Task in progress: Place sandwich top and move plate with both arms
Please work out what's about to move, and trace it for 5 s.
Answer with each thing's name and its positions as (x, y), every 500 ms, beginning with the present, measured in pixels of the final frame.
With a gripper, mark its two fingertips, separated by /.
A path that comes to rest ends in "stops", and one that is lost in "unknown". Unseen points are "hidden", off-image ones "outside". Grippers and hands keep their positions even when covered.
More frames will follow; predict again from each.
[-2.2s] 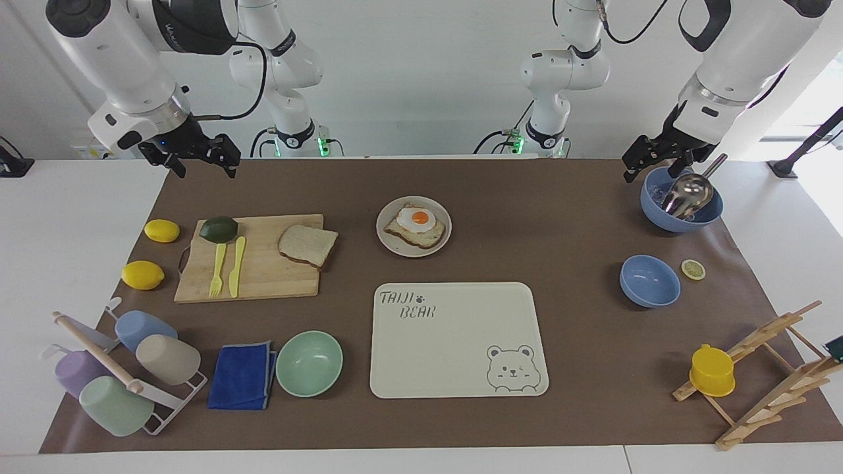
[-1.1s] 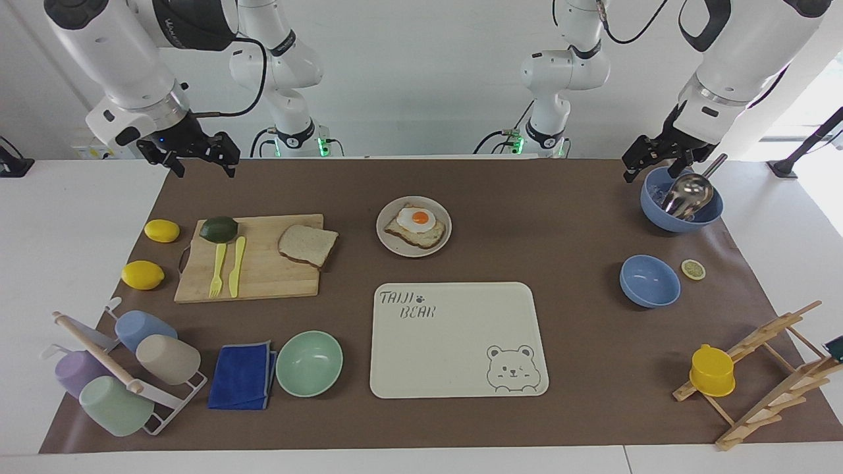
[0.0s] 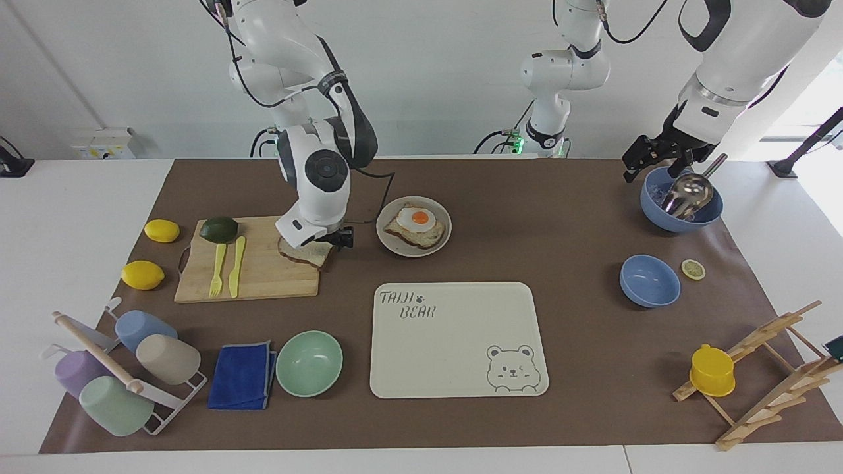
plain bread slice: (307, 245) (306, 244) (306, 244) (337, 237) (370, 228) (403, 221) (412, 228) stops
robot's left gripper: (632, 178)/(674, 173) (632, 178)/(674, 173) (632, 178)/(674, 173) (632, 178)/(674, 173) (632, 178)/(674, 173) (632, 178)/(674, 173) (630, 178)/(671, 173) (629, 177)/(671, 172) (568, 200)/(606, 197) (482, 218)/(515, 220) (458, 221)/(482, 222)
robot's right gripper: (305, 246)/(341, 251) (305, 245)/(337, 250) (313, 245)/(326, 247) (341, 230)/(346, 230) (403, 203)/(406, 203) (410, 215)/(414, 215) (414, 221)/(436, 219) (341, 225)/(382, 229) (270, 226)/(313, 232) (183, 181)/(229, 183) (187, 181)/(232, 182)

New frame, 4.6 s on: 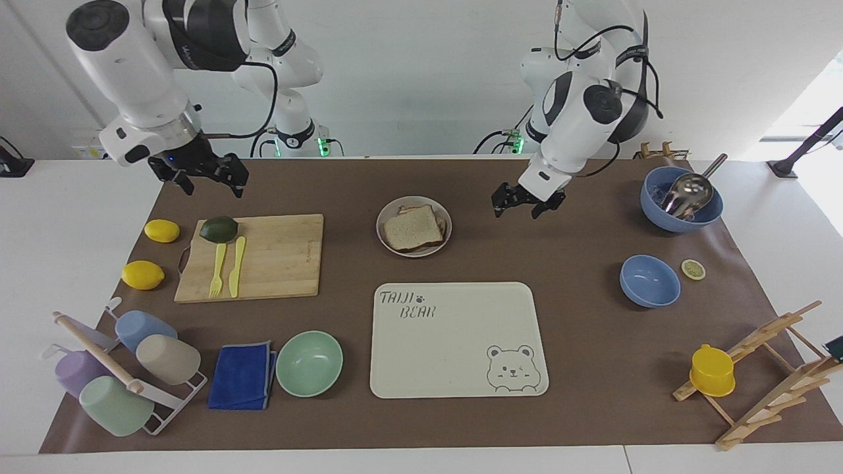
plain bread slice: (412, 228) (412, 228) (412, 228) (413, 228) (414, 230) (439, 257) (466, 296) (476, 333) (474, 340) stops
round beige plate: (414, 226) (414, 226) (414, 226) (414, 226) (414, 228) (437, 253) (462, 291) (472, 327) (471, 335) stops
toast with fried egg: (415, 226) (415, 226) (415, 226) (415, 226) (415, 229) (438, 254) (462, 291) (472, 328) (471, 336) stops
robot's left gripper: (472, 219)/(502, 220) (455, 224)/(475, 225) (447, 229)/(464, 229) (445, 228)/(455, 228) (448, 228)/(450, 229) (469, 238)/(470, 238) (506, 288)/(507, 288) (514, 320)/(515, 320) (510, 322)/(519, 321) (553, 305)/(585, 298) (609, 235)/(646, 228)
robot's right gripper: (185, 178)/(230, 179) (186, 181)/(230, 182) (184, 180)/(229, 182) (178, 180)/(223, 182) (177, 180)/(222, 181) (162, 179)/(207, 180) (168, 179)/(213, 179) stops

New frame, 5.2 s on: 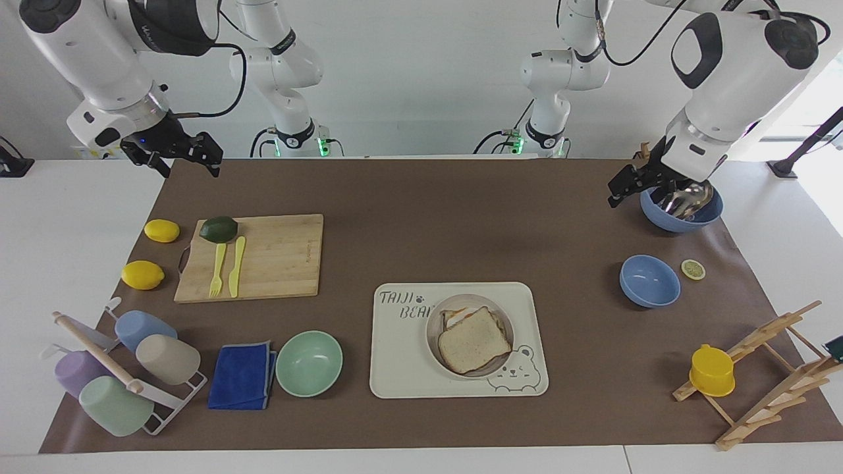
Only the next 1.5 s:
robot's left gripper: (617, 205)/(656, 200) (620, 172)/(661, 168) (638, 179)/(681, 175) (636, 181)/(678, 177)

